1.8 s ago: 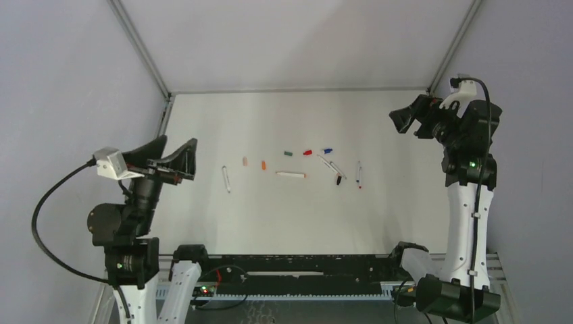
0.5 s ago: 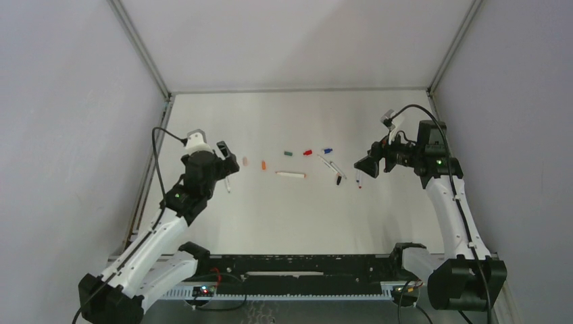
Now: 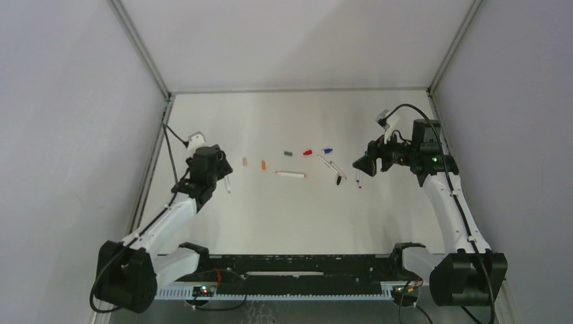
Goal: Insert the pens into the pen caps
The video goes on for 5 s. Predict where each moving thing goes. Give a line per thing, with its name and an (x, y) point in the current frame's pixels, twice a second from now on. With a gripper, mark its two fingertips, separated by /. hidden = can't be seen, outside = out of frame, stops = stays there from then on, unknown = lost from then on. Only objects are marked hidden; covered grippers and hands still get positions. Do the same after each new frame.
white pen with green tip: (227, 179) (227, 179) (227, 179) (227, 179) (227, 179) (232, 180) (240, 183) (246, 185) (246, 186) (248, 190) (262, 201)
robot's left gripper: (210, 170)/(226, 162) (219, 177)/(227, 173) (221, 181)/(229, 178) (222, 180)/(228, 177) (222, 179)/(229, 177) (227, 180)/(230, 179) (242, 185)/(246, 184) (244, 187)/(250, 185) (244, 186)/(249, 185) (248, 190)/(248, 190) (263, 194)/(263, 194)
robot's right gripper: (353, 165)/(364, 154) (352, 165)/(364, 154) (352, 165)/(364, 154) (352, 165)/(364, 154) (352, 165)/(363, 154) (352, 166)/(362, 155) (350, 168)/(360, 157) (350, 169)/(361, 157) (350, 169)/(360, 158) (349, 171)/(358, 159) (344, 197)/(345, 175)

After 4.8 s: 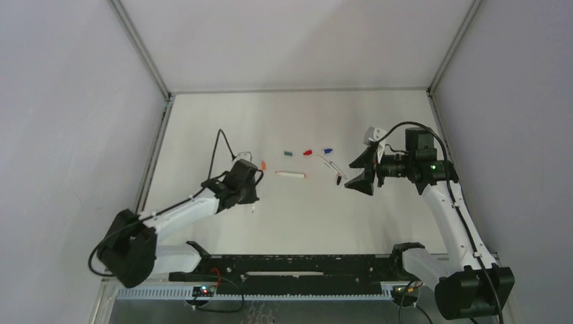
white pen with green tip: (252, 199) (282, 205) (310, 210) (314, 213) (317, 212) (314, 197) (312, 185) (311, 184) stops
robot's left gripper: (255, 196)/(255, 196) (288, 197)/(288, 197) (313, 206)/(313, 206) (313, 210)/(313, 210) (289, 177)/(299, 188) (269, 167)/(278, 179) (280, 166)/(287, 175) (294, 166)/(301, 175) (302, 168)/(305, 171) (300, 165)/(303, 169) (303, 168)/(303, 168)
robot's right gripper: (345, 185)/(349, 166) (335, 215)/(328, 192) (322, 214)/(314, 196) (316, 211)/(314, 207) (328, 211)/(326, 208) (319, 201)/(319, 198) (317, 195)/(316, 192) (315, 193)/(314, 191) stops

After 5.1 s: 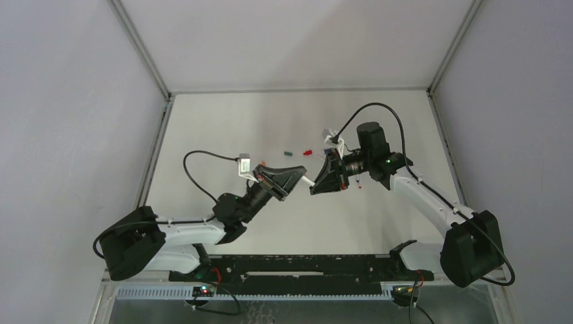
white pen with green tip: (307, 181) (313, 174) (318, 167) (330, 157) (344, 146) stops
robot's left gripper: (303, 168)/(303, 168) (303, 168)/(303, 168) (275, 152)/(283, 159) (251, 135)/(276, 143) (273, 138)/(283, 154) (281, 140)/(284, 156) (286, 140)/(288, 156) (290, 142)/(289, 155) (288, 149)/(287, 157) (289, 149)/(288, 156) (289, 155)/(289, 156)
robot's right gripper: (311, 192)/(310, 190) (309, 194)/(308, 193) (317, 185)/(317, 183) (341, 163)/(342, 161) (346, 159)/(346, 158) (346, 162)/(347, 160) stops

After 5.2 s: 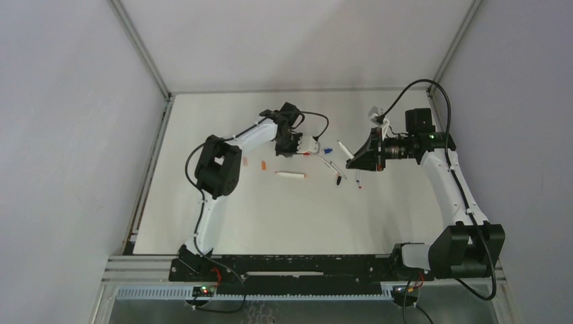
white pen with green tip: (346, 149) (347, 149) (347, 149) (347, 149) (347, 149) (347, 149) (347, 149) (347, 149) (342, 155) (333, 164) (311, 180)
green pen cap: (288, 153) hidden (281, 162) (277, 163) (277, 163) (277, 163) (277, 163) (276, 163) (277, 154) (278, 148) (282, 159)
robot's left gripper: (289, 155)/(289, 156) (286, 161)/(286, 162) (280, 164)/(281, 164) (273, 164)/(279, 165) (274, 164)/(279, 165) (274, 164)/(279, 165) (275, 164)/(278, 165) (274, 163)/(278, 164) (278, 162)/(278, 162) (278, 147)/(278, 147) (283, 159)/(283, 159)
robot's right gripper: (347, 164)/(348, 163) (349, 163)/(349, 162) (349, 164)/(349, 162) (349, 164)/(349, 163) (349, 165)/(349, 163) (349, 165)/(349, 163) (349, 164)/(349, 163) (349, 164)/(349, 163) (349, 165)/(349, 163) (337, 175)/(337, 173) (316, 191)/(316, 189)

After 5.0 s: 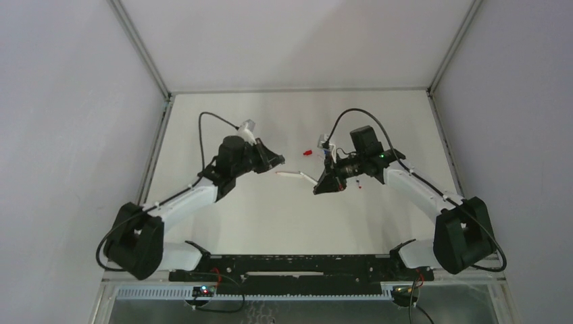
white pen with green tip: (311, 180) (299, 177) (297, 172) (296, 170) (297, 170) (297, 171) (298, 170) (299, 168) (301, 167) (305, 164) (310, 162)
green pen cap: (282, 159) (280, 157) (282, 155) (284, 157) (284, 156) (283, 153) (285, 154) (287, 155) (290, 155) (296, 152) (300, 148)
robot's left gripper: (282, 158)/(282, 158) (279, 157)/(279, 157) (282, 154)/(282, 154) (284, 156)/(284, 156) (286, 157)/(286, 157) (283, 152)/(283, 152) (286, 154)/(286, 154) (288, 155)/(288, 155) (292, 157)/(292, 157) (297, 154)/(297, 154) (300, 146)/(300, 146)
robot's right gripper: (314, 192)/(314, 190) (302, 191)/(303, 189) (300, 186)/(301, 185) (300, 184)/(301, 183) (301, 183)/(302, 182) (301, 185)/(302, 184) (302, 182)/(303, 181) (302, 182)/(303, 181) (303, 182)/(304, 181) (306, 179)/(306, 179) (310, 175)/(309, 173)

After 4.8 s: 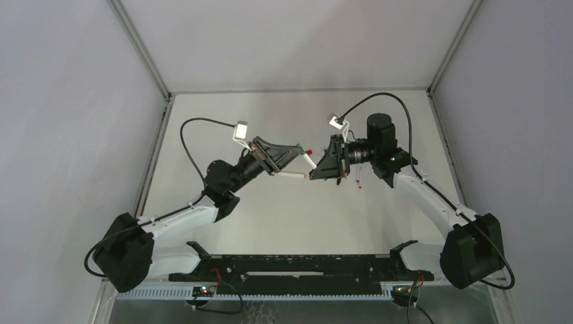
robot's left gripper: (301, 149)/(301, 149) (300, 147)/(300, 148) (298, 144)/(298, 146) (298, 142)/(299, 145) (297, 140)/(298, 143) (298, 140)/(298, 141) (303, 141)/(304, 142) (309, 139)/(310, 140) (307, 139)/(307, 140) (300, 149)/(300, 149) (300, 152)/(301, 153)

